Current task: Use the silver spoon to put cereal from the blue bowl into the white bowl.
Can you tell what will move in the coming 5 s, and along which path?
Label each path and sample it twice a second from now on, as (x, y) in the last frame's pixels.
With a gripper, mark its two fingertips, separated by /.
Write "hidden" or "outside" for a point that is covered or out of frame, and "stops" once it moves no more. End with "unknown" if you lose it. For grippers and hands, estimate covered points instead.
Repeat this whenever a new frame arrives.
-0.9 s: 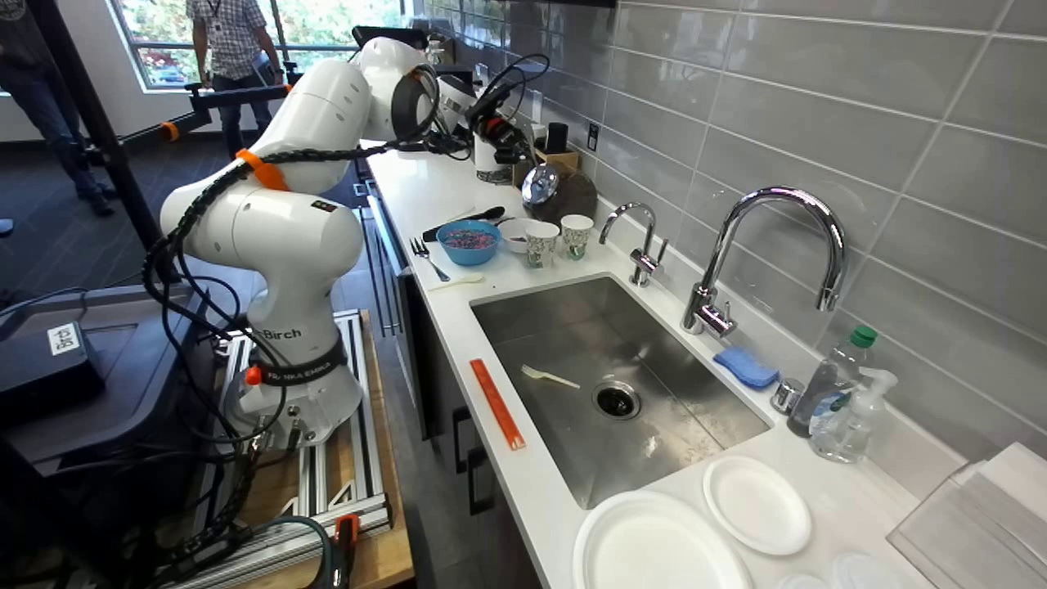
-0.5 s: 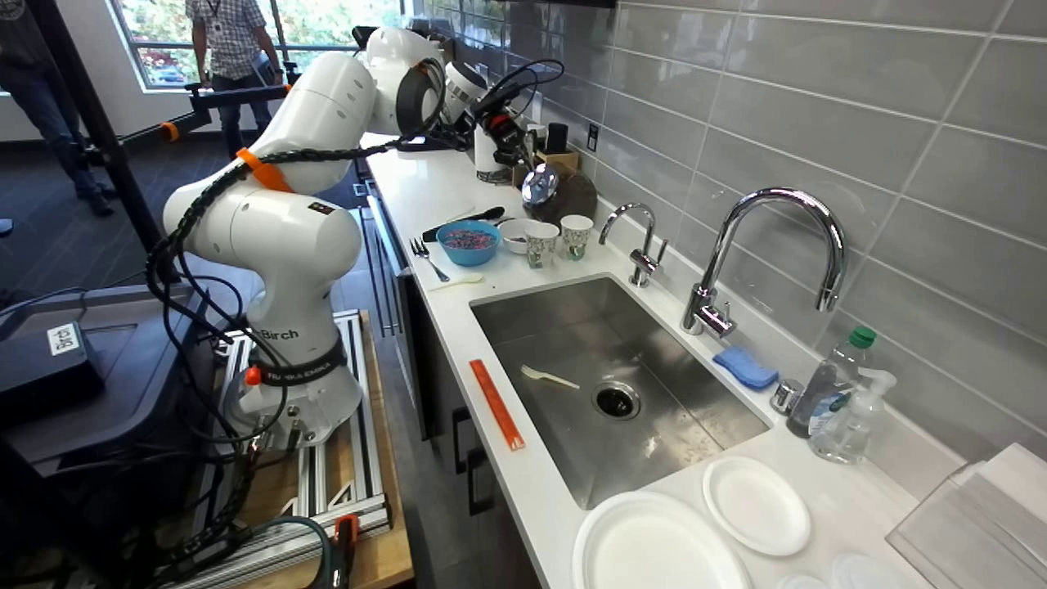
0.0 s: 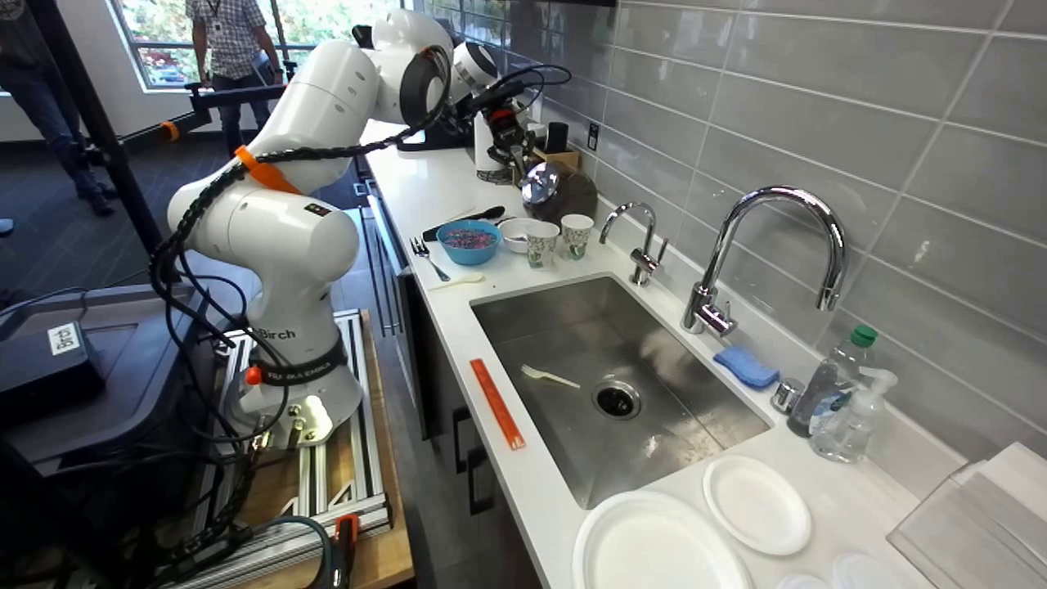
silver spoon: (525, 177) (519, 187) (510, 197) (500, 207) (492, 218) (487, 226) (484, 229) (483, 231) stops
gripper: (527, 171)/(523, 173) (521, 183)/(517, 185) (518, 193)/(514, 194) (503, 206)/(500, 207) (499, 222)/(495, 222) (488, 228)/(484, 228) (484, 233)/(480, 233) stops

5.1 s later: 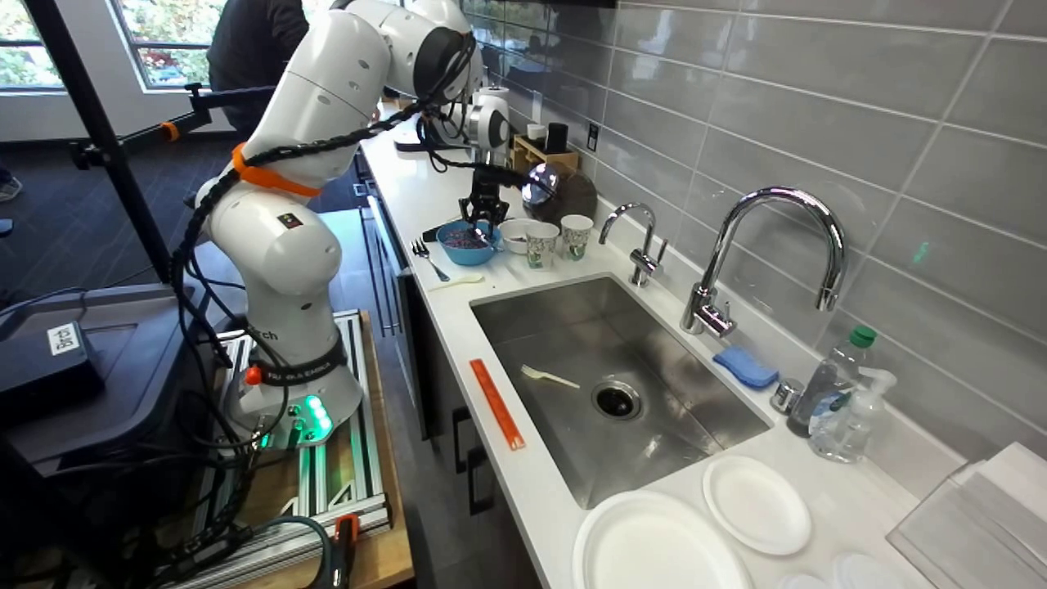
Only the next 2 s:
gripper: (490, 237)/(476, 237) (498, 232)/(469, 232) (501, 211)/(470, 211) (506, 192)/(474, 190) (513, 191)/(482, 188)

